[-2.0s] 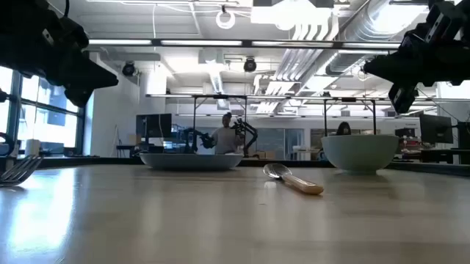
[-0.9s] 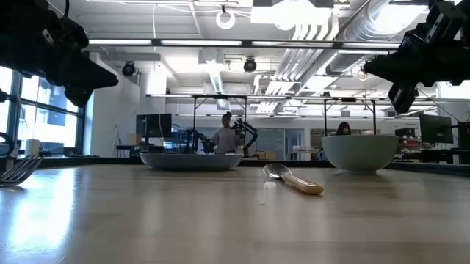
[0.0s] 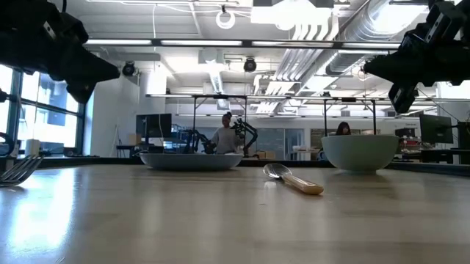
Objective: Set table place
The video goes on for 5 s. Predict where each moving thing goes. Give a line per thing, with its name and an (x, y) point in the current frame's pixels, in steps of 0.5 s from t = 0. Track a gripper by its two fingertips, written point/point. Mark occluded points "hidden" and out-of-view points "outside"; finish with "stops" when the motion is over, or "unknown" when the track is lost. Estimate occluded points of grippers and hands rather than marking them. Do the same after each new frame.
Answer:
spoon with wooden handle: (293, 179) (293, 179) (293, 179) (293, 179) (293, 179) (293, 179) (293, 179) (293, 179) (293, 179) (292, 180) (365, 138)
robot's left gripper: (121, 75)/(120, 72) (122, 72)/(121, 69) (127, 74)/(127, 71) (145, 73)/(146, 72) (163, 78)/(164, 78) (149, 68)/(149, 67) (137, 70)/(137, 69) stops
robot's right gripper: (365, 67)/(365, 67) (362, 69)/(362, 69) (363, 38)/(363, 38) (356, 5)/(356, 5) (326, 21)/(326, 21) (296, 43)/(296, 43) (290, 87)/(294, 89) (281, 138)/(303, 142) (279, 186)/(303, 186) (289, 186)/(291, 186) (367, 141)/(368, 141)

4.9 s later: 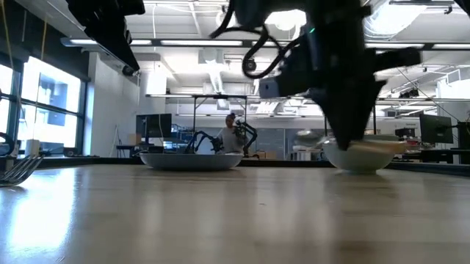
spoon with wooden handle: (351, 143) (419, 117) (435, 168) (438, 179) stops
shallow blue-grey plate: (192, 161) (192, 161) (192, 161) (192, 161) (192, 161) (192, 161) (192, 161) (192, 161) (194, 160) (203, 153) (211, 143)
robot's left gripper: (138, 69)/(138, 68) (138, 69)/(138, 68) (141, 67)/(141, 66) (141, 67)/(141, 66) (147, 64)/(146, 64) (171, 107)/(170, 107) (197, 122)/(194, 124) (195, 138)/(195, 141) (191, 154)/(191, 158) (193, 156)/(193, 157) (211, 136)/(211, 136)
robot's right gripper: (349, 147)/(350, 146) (417, 124)/(418, 124) (444, 181)/(445, 181) (440, 180)/(451, 181) (408, 150)/(428, 152) (360, 51)/(375, 55) (353, 33)/(366, 37) (351, 26)/(362, 30) (350, 19)/(360, 23) stops

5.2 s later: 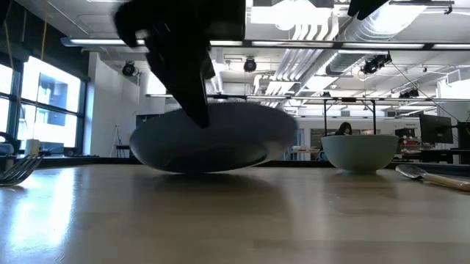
shallow blue-grey plate: (214, 138) (211, 147) (221, 168) (221, 172) stops
pale green bowl: (360, 153) (360, 153) (360, 153) (360, 153) (360, 153) (360, 153) (360, 153) (360, 153) (360, 153) (343, 137) (299, 87)
robot's left gripper: (209, 131)/(209, 131) (191, 168)/(191, 168) (205, 185)/(205, 185) (205, 186)/(196, 192) (200, 114)/(192, 110) (167, 73)/(168, 68) (154, 68)/(157, 65) (161, 74)/(167, 72) (161, 74)/(167, 72) (153, 73)/(158, 72) (131, 45)/(135, 41)
robot's right gripper: (350, 16)/(358, 20) (340, 11)/(349, 16) (337, 8)/(346, 15) (337, 8)/(346, 15) (341, 12)/(349, 18) (351, 65)/(357, 65) (336, 126)/(343, 127) (336, 130)/(343, 131) (336, 152)/(342, 151) (332, 140)/(332, 140) (280, 65)/(280, 65)

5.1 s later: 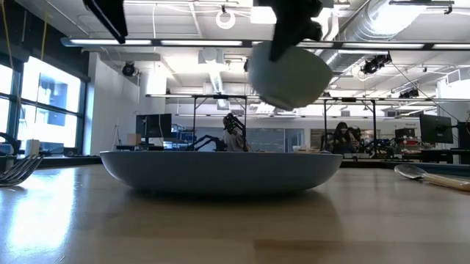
shallow blue-grey plate: (221, 172) (221, 172) (221, 172) (221, 172) (221, 172) (221, 172) (221, 172) (221, 172) (229, 172) (240, 172) (250, 171)
pale green bowl: (289, 76) (242, 111) (229, 128) (232, 134) (226, 137) (226, 137) (226, 137) (226, 137) (233, 138) (242, 140) (251, 141)
robot's left gripper: (124, 44)/(127, 41) (110, 38)/(110, 34) (109, 35)/(109, 30) (110, 35)/(110, 29) (109, 35)/(110, 29) (99, 50)/(95, 45) (55, 126)/(55, 126) (95, 149)/(95, 149) (97, 160)/(97, 160) (144, 163)/(144, 163) (171, 160)/(171, 160)
robot's right gripper: (271, 61)/(271, 61) (207, 93)/(207, 93) (216, 115)/(216, 115) (214, 113)/(214, 114) (200, 91)/(206, 100) (255, 22)/(256, 23) outside outside outside outside outside

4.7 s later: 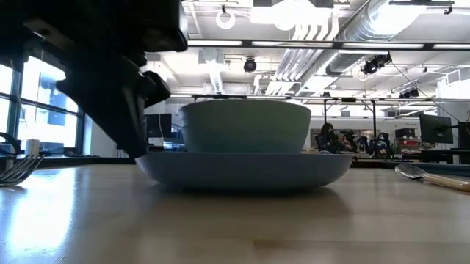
spoon with wooden handle: (438, 179) (438, 179) (438, 179) (438, 179) (438, 179) (438, 179) (438, 179) (435, 180) (430, 166) (402, 65) (362, 32)
shallow blue-grey plate: (244, 172) (254, 171) (261, 171) stops
pale green bowl: (246, 140) (254, 141) (259, 142) stops
robot's left gripper: (158, 162)/(158, 162) (164, 159)/(164, 159) (155, 80)/(155, 80) (142, 63)/(142, 63) (137, 55)/(137, 55) stops
robot's right gripper: outside outside outside (368, 49)/(368, 49) (394, 83)/(403, 82) (420, 136)/(453, 133) (427, 195)/(462, 196) (441, 193)/(445, 193) (430, 172)/(432, 172) (409, 78)/(411, 79) (372, 1)/(373, 2)

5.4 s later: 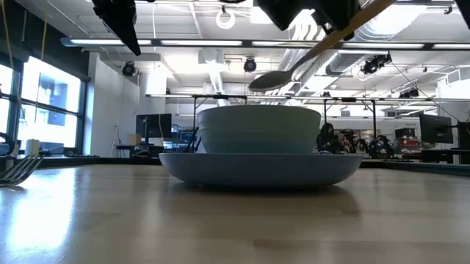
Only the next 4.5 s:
spoon with wooden handle: (324, 43) (306, 54) (300, 91) (299, 100) (298, 104) (300, 110) (298, 109) (303, 114) stops
robot's left gripper: (138, 54)/(138, 54) (138, 54)/(138, 54) (138, 54)/(138, 54) (138, 54)/(138, 54) (138, 54)/(138, 54) (138, 54)/(138, 54) (138, 54)/(138, 54) (138, 54)/(138, 54) (130, 57)/(130, 57) (89, 64)/(89, 64)
robot's right gripper: (344, 32)/(345, 34) (326, 45)/(327, 46) (320, 80)/(321, 81) (321, 92)/(322, 93) (319, 96)/(319, 97) (319, 104)/(320, 104) (318, 103)/(321, 107) (316, 101)/(323, 108) (275, 69)/(282, 76) (268, 9)/(272, 14)

